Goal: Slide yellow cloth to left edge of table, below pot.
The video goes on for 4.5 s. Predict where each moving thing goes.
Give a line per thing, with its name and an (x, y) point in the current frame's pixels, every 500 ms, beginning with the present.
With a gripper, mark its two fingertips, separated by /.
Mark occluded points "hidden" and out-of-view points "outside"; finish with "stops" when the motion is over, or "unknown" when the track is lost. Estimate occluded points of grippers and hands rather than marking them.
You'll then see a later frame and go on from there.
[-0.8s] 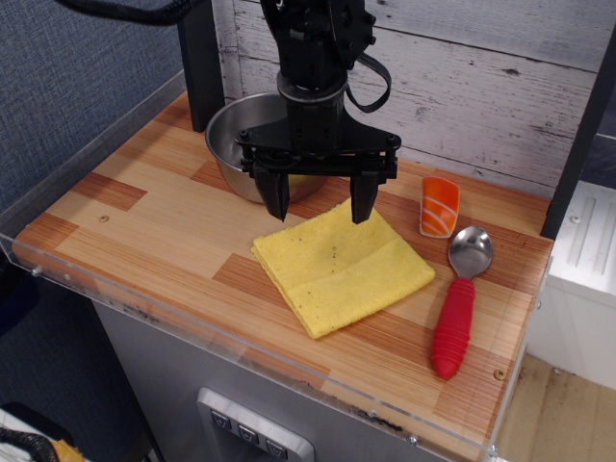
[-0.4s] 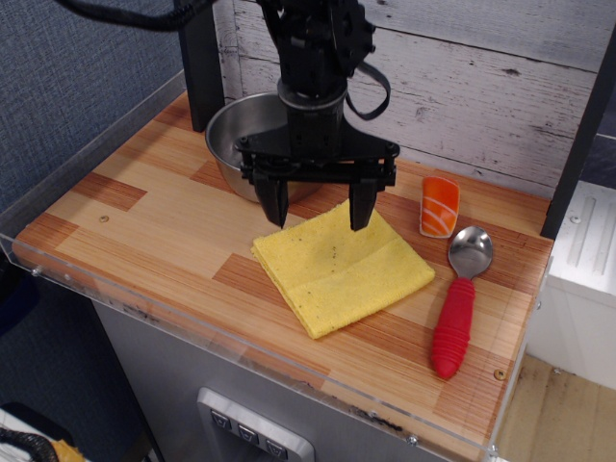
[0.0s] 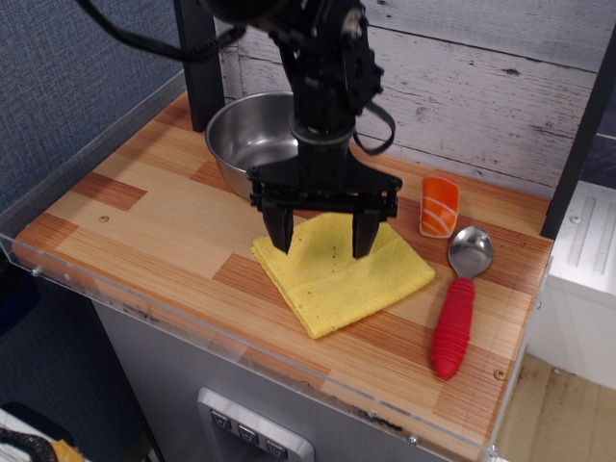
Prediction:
yellow folded cloth: (342, 267) (342, 267) (328, 270) (295, 278) (261, 280) (227, 262) (193, 237) (172, 219) (156, 209) (152, 206)
black robot gripper: (284, 252)/(360, 256) (294, 270)/(367, 276) (286, 284)/(357, 291) (253, 292)/(324, 295) (219, 293)/(290, 294) (186, 277)/(256, 274) (155, 253)/(222, 246) (135, 236)/(201, 226) (121, 226)/(187, 215) (115, 215)/(181, 202)

